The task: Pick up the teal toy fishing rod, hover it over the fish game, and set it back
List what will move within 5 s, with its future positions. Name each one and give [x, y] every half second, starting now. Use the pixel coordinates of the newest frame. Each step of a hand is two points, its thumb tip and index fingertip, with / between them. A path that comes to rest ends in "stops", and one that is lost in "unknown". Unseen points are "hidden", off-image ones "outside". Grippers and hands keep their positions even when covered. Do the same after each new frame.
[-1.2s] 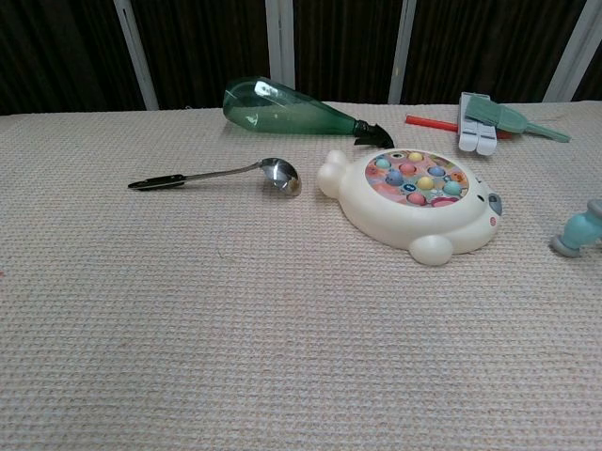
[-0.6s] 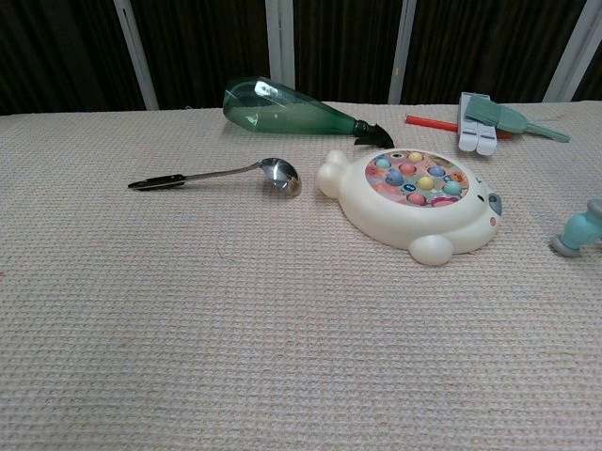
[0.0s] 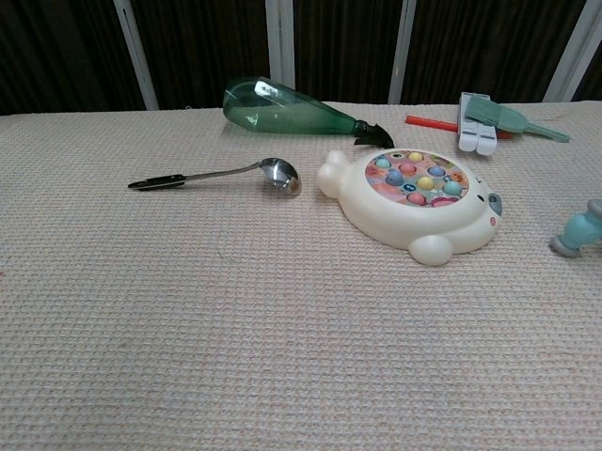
teal toy hammer-shaped rod: [585, 231] [585, 231] [585, 231] [585, 231] [585, 231] [588, 229] [580, 206] [549, 170] [497, 148] [475, 156] [468, 152]
white and black robot hand: outside [600, 221]/[582, 181] [600, 245]/[570, 213] [599, 242]/[574, 218] [600, 241]/[585, 219] [594, 241]/[596, 221] [586, 217]/[587, 196] [554, 179]/[549, 158] [499, 156]/[492, 136] [480, 163]/[472, 144] [472, 159]/[463, 140]

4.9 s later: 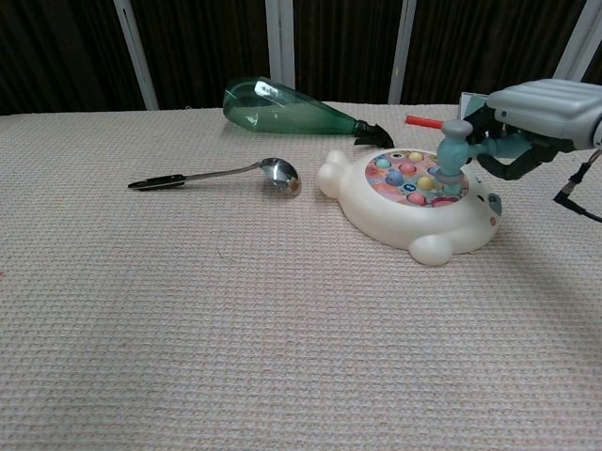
teal toy hammer-shaped rod: [474, 150] [451, 156] [453, 144] [517, 135] [567, 171] [575, 204] [583, 216] [584, 217] [581, 211] stops
white and black robot hand: [478, 158]/[469, 138] [455, 161]/[446, 143] [459, 151]/[450, 132] [519, 144]/[512, 124] [577, 180]/[568, 160] [586, 211]/[578, 192] [597, 226]/[580, 200] [599, 227]/[570, 195] [596, 222]/[553, 179] [596, 218]/[553, 171] [600, 194]/[589, 146]

